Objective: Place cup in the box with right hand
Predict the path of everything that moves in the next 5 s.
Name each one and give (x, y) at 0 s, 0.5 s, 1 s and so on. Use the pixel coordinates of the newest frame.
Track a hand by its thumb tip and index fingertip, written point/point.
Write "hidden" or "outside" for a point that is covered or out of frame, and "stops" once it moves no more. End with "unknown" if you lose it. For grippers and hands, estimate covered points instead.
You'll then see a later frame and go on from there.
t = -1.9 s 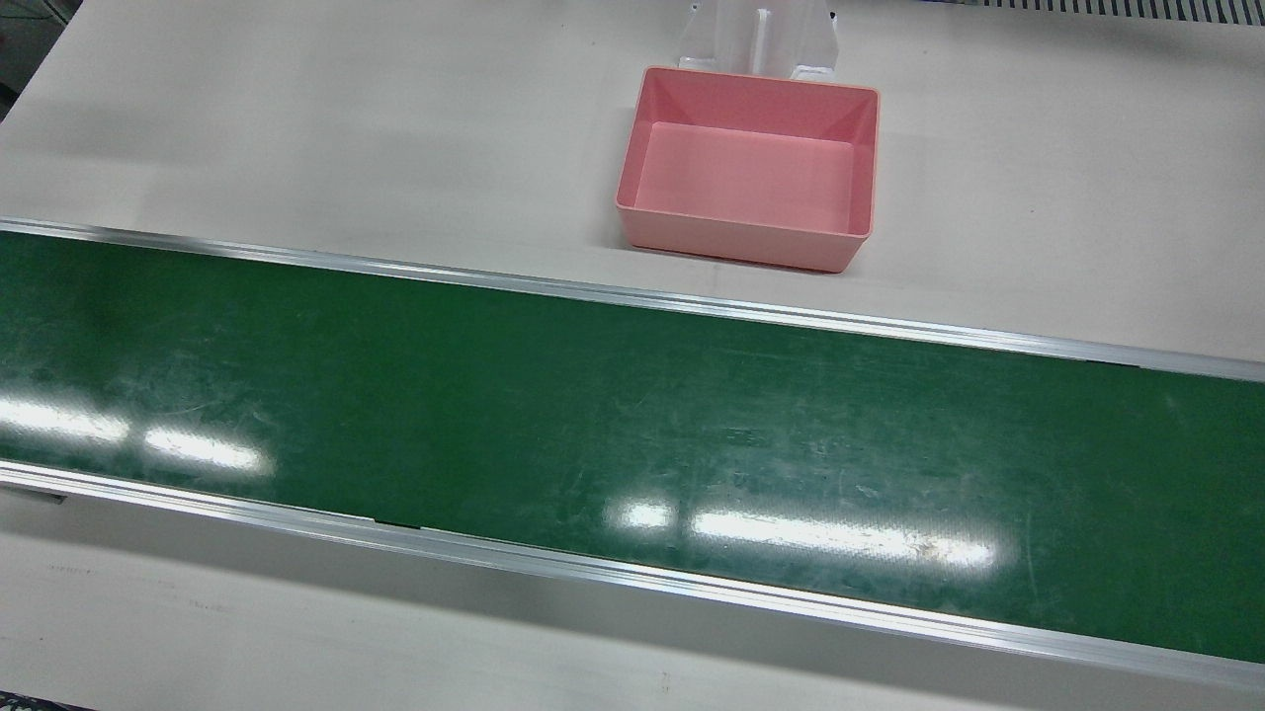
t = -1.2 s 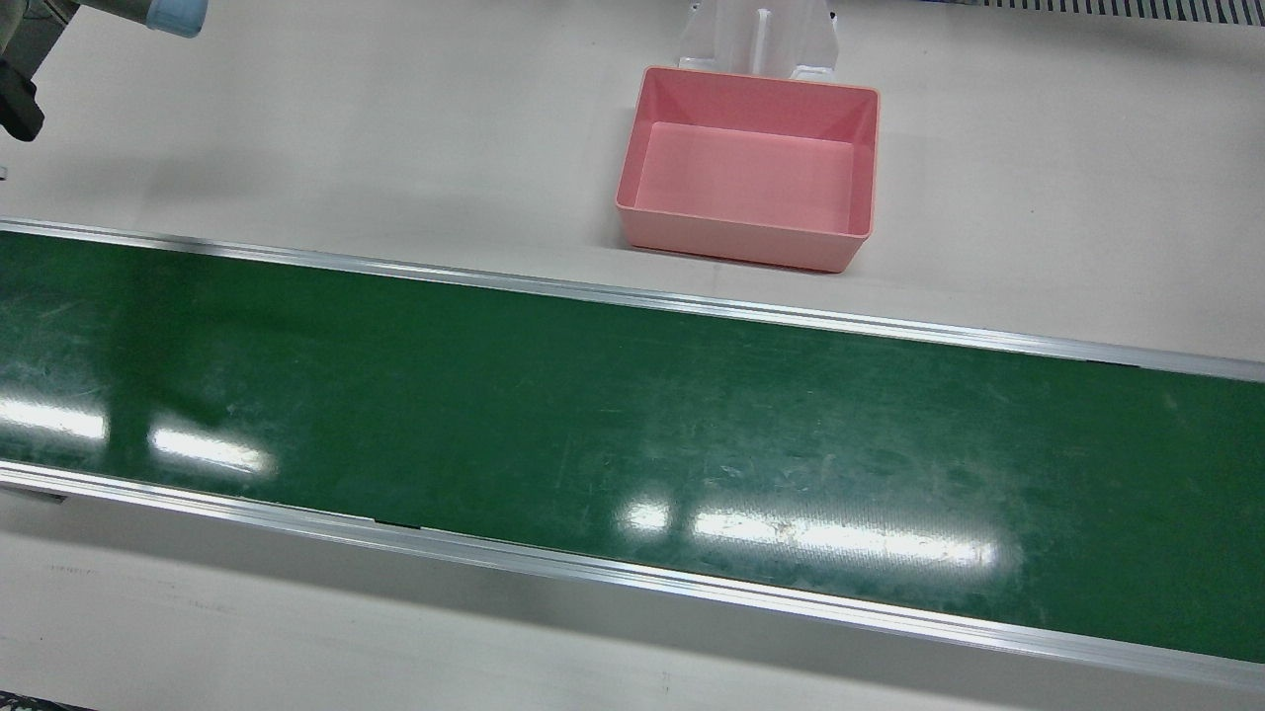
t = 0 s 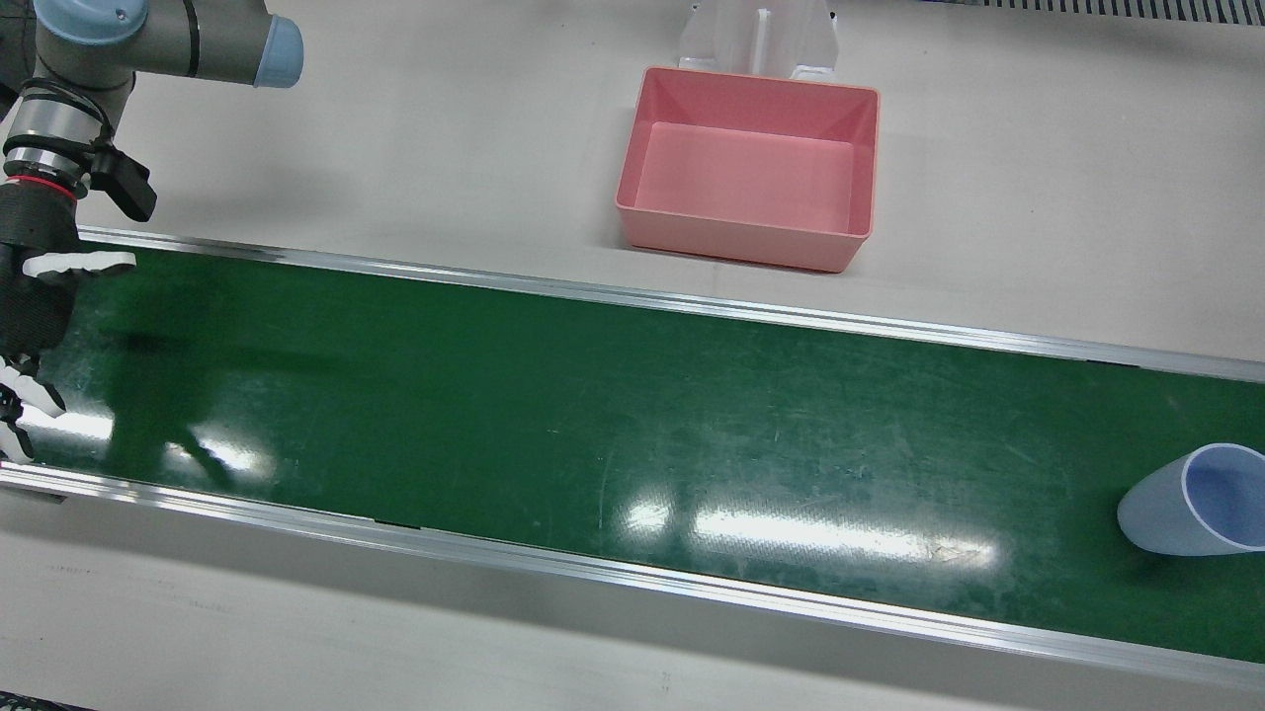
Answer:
light blue plastic cup: (1200, 500) (1066, 480) (933, 460) (806, 442) (687, 427) (568, 411) (455, 396) (350, 381) (258, 368) (169, 357) (131, 326)
five-fingered robot hand: (134, 259)/(61, 413) (160, 267)/(89, 417) (187, 275)/(117, 421) (199, 280)/(130, 423) (197, 283)/(129, 425) (195, 287)/(129, 426) (202, 295)/(138, 427) (217, 307)/(156, 428) (215, 306)/(145, 423) (208, 300)/(124, 415) (225, 272)/(140, 385)

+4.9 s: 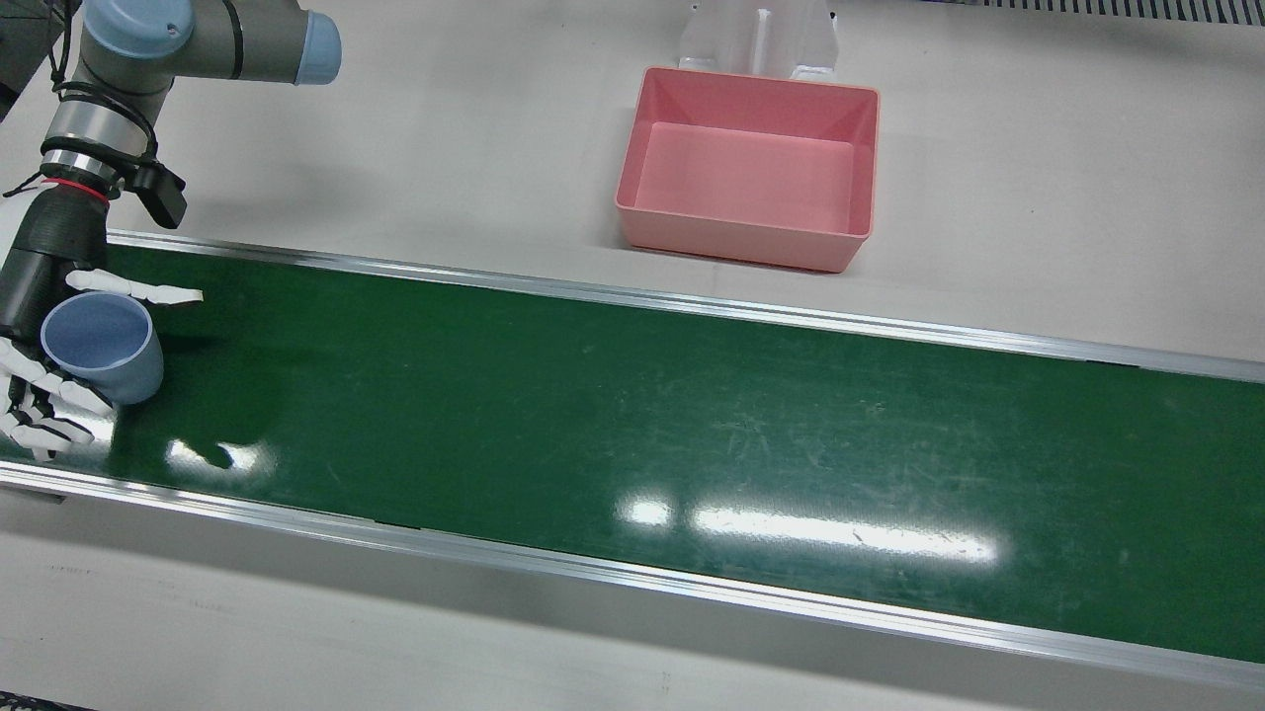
light blue plastic cup: (103, 348) (216, 261) (329, 174) (446, 116) (567, 87) (688, 57) (715, 126) (742, 194) (762, 213) stops
five-fingered robot hand: (202, 296)/(109, 409) (297, 199)/(232, 314) (391, 102)/(355, 219) (493, 44)/(480, 157) (601, 25)/(604, 127) (710, 6)/(729, 97) (711, 3)/(730, 108) (713, 1)/(731, 120) (610, 1)/(607, 125) outside outside

